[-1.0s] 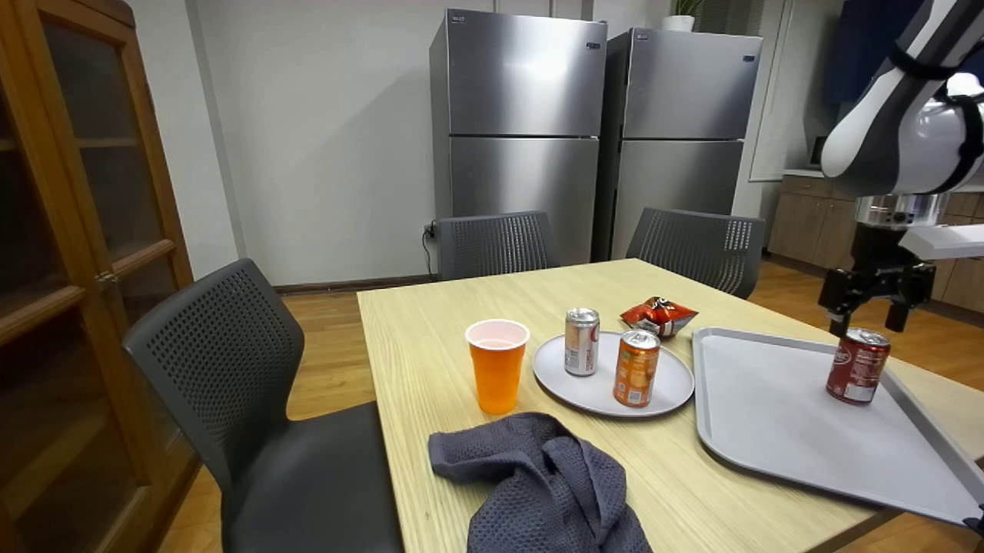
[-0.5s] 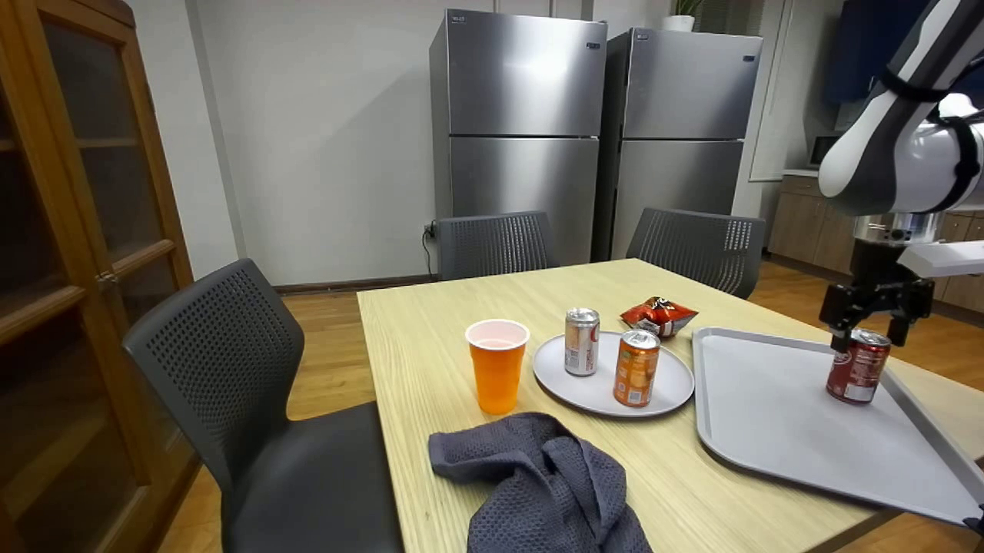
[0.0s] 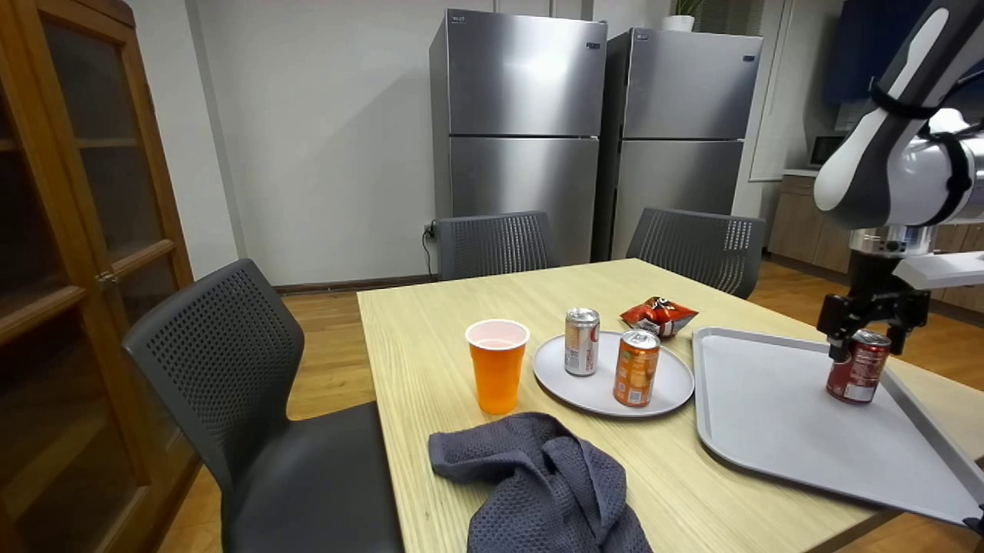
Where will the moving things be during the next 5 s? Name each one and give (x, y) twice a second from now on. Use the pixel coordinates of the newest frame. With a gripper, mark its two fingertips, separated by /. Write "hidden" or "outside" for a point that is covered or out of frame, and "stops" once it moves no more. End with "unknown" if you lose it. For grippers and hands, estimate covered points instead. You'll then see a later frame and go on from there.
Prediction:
dark red soda can: (858, 367) (858, 367) (854, 361) (836, 338) (810, 314) (775, 302) (738, 303) (701, 305) (672, 310) (657, 319) (650, 327)
gripper: (890, 351)/(842, 360) (889, 353)/(841, 362) (875, 358)/(844, 363) (858, 339)/(827, 344) (827, 306)/(797, 309) (790, 295)/(761, 299) (753, 298)/(722, 301) (718, 299)/(686, 302) (685, 307)/(654, 310) (667, 315)/(636, 318) (661, 323)/(631, 326)

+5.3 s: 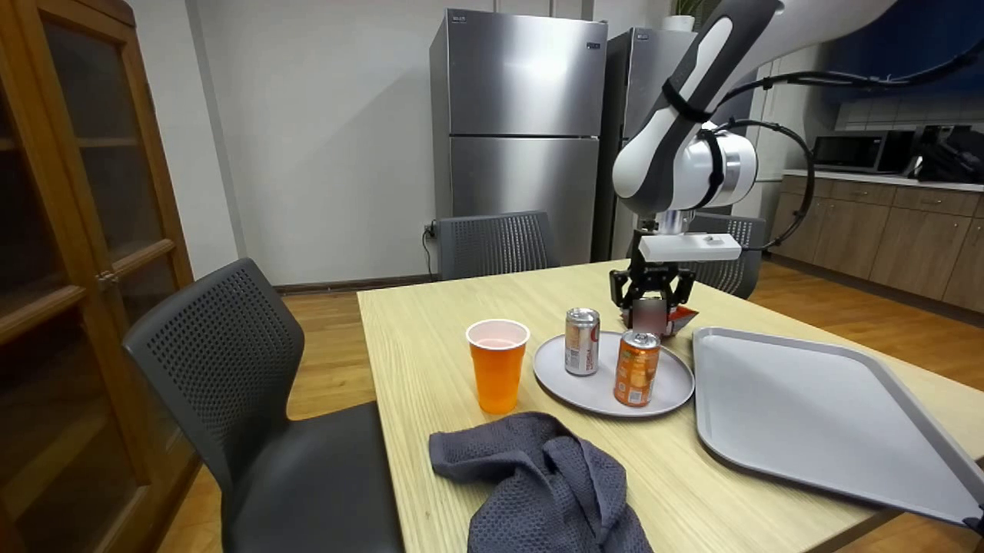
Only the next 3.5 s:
gripper: (661, 324)/(630, 327) (666, 313)/(621, 316) (663, 290)/(618, 293) (687, 275)/(642, 278) (727, 277)/(683, 283) (770, 285)/(724, 290) (785, 283)/(739, 289) (785, 284)/(739, 289)

